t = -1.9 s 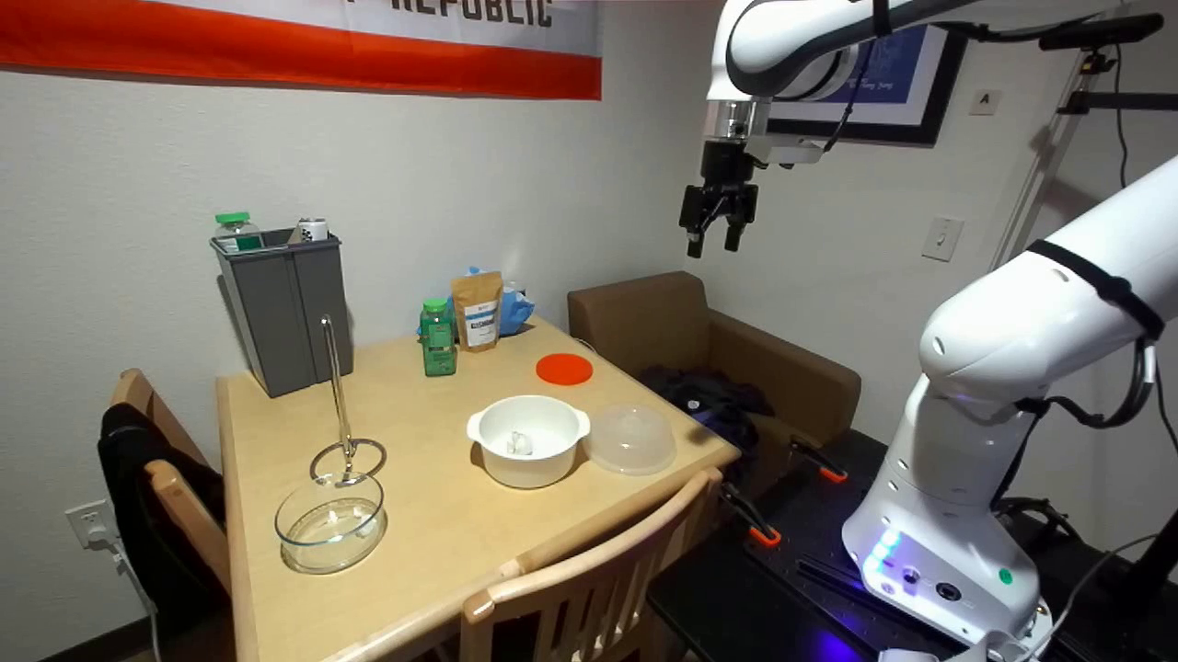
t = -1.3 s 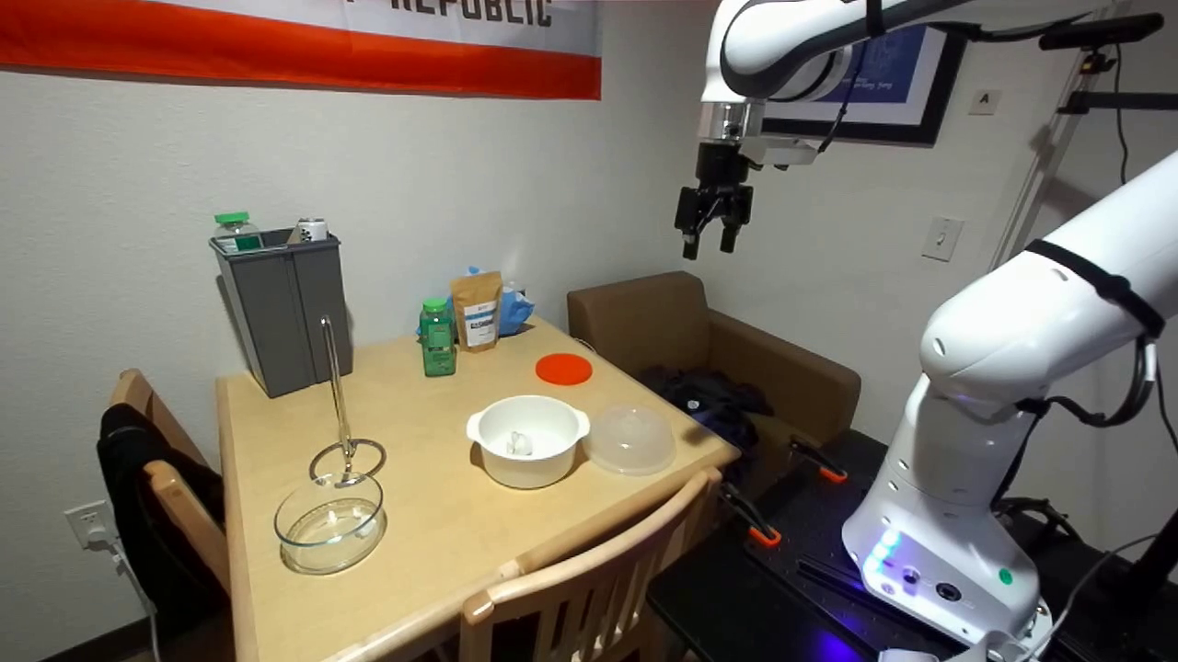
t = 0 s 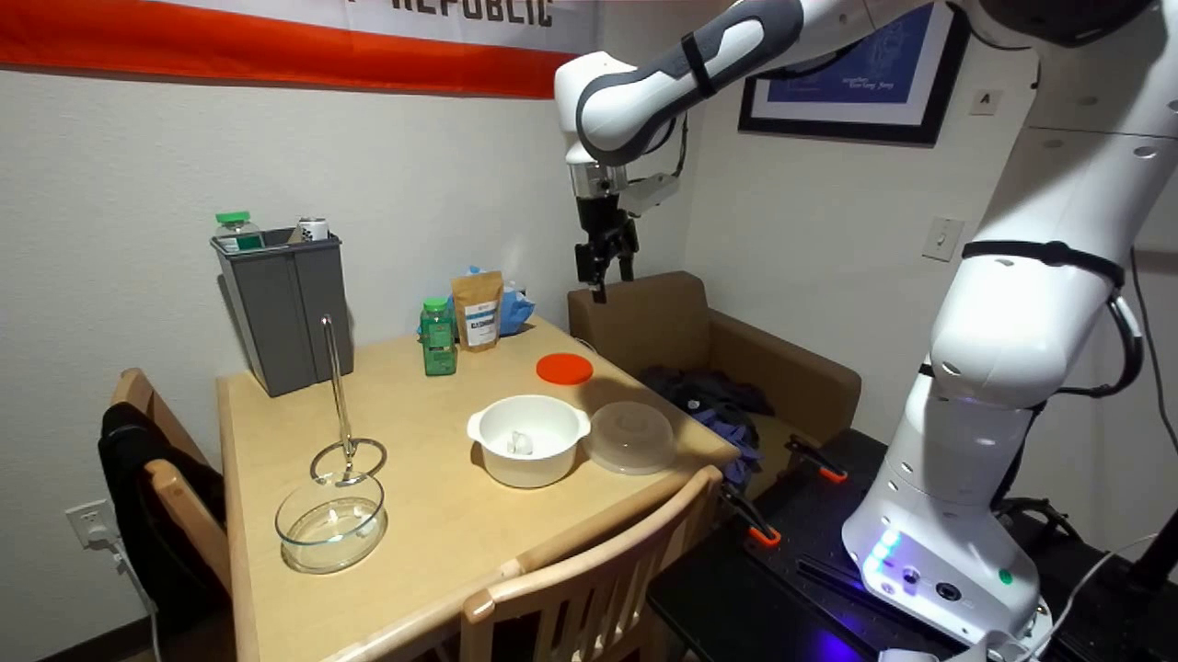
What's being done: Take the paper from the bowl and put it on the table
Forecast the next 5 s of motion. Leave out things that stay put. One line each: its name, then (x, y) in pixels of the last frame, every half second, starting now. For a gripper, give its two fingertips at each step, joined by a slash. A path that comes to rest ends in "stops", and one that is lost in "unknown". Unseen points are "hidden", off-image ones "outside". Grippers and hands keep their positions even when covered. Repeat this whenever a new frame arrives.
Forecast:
gripper: (625, 282)/(601, 302) (599, 309)/(571, 325) (568, 353)/(542, 370) (564, 359)/(540, 375) (554, 392)/(528, 407) (548, 423)/(522, 439) (547, 419)/(521, 436) (529, 405)/(505, 425) (517, 415)/(491, 437) (525, 421)/(498, 443) (533, 423)/(505, 444)

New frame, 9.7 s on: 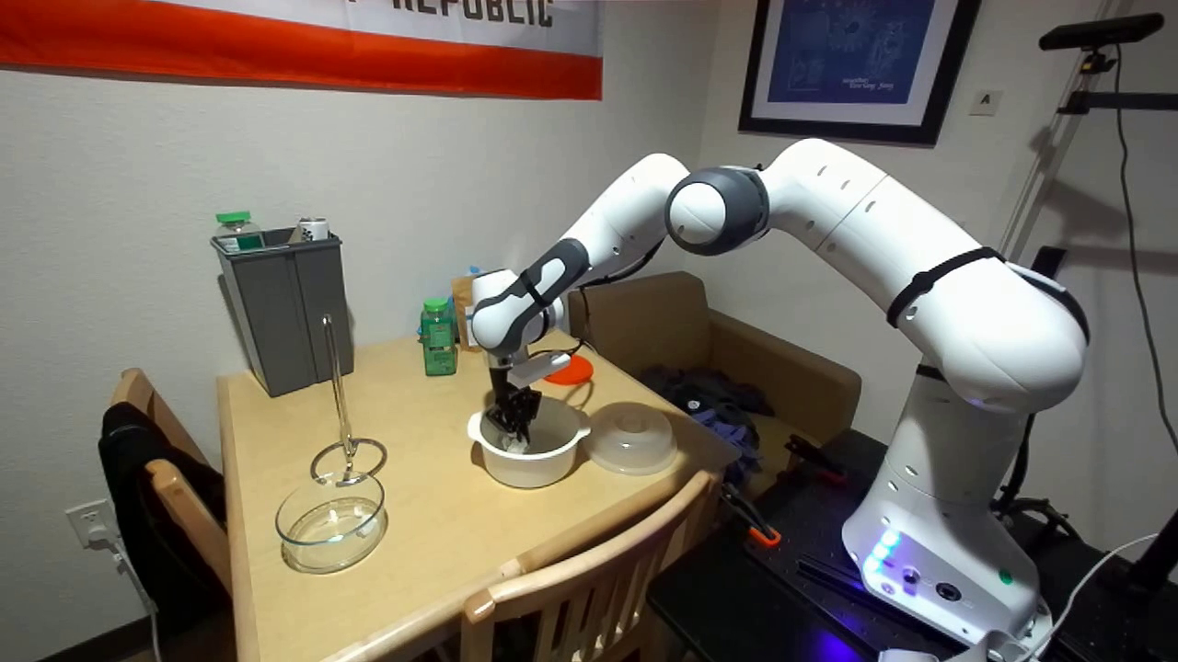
crumpled white paper: (517, 443) (514, 421) (512, 400) (525, 391) (556, 387) (594, 388) (596, 381) (581, 379) (577, 391) (575, 398) (574, 403)
gripper: (525, 442)/(520, 445) (519, 420)/(511, 424) (519, 400)/(518, 400) (530, 385)/(529, 385) (564, 382)/(564, 382) (604, 386)/(604, 386) (607, 379)/(606, 379) (589, 375)/(588, 375) (584, 389)/(583, 389) (579, 394)/(578, 394) (581, 400)/(568, 399)

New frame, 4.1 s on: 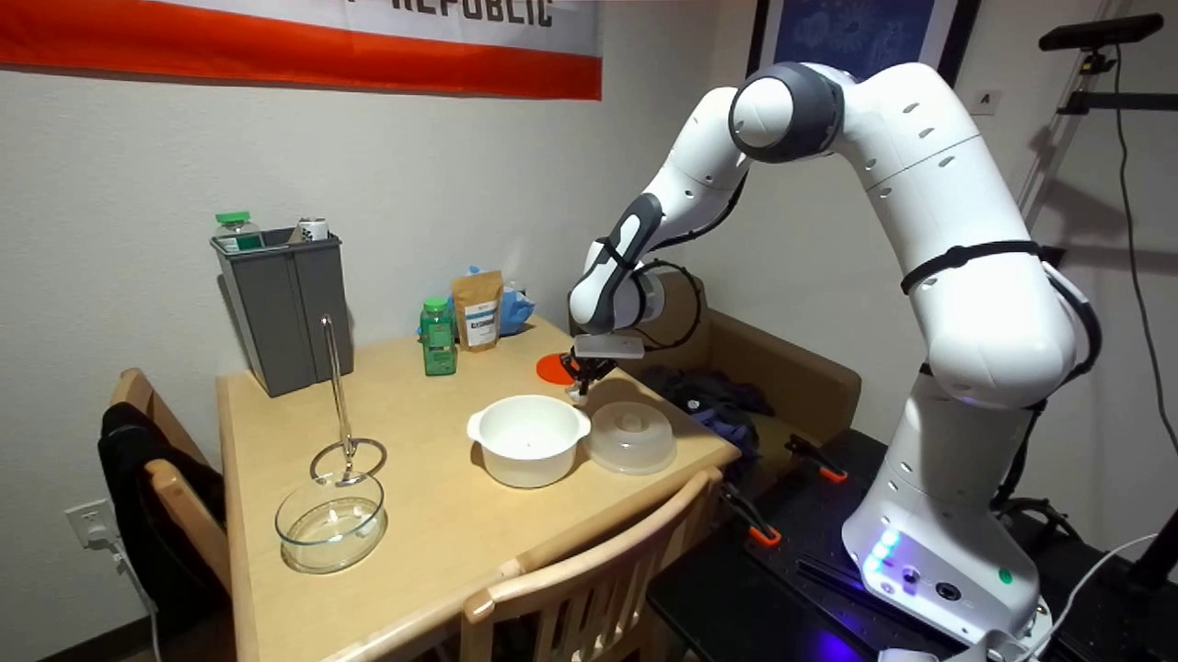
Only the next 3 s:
gripper: (584, 392)/(584, 392) (577, 395)/(576, 395) (583, 398)/(564, 397) (585, 380)/(546, 378) (589, 370)/(548, 374) (592, 366)/(548, 381) (562, 358)/(518, 385)

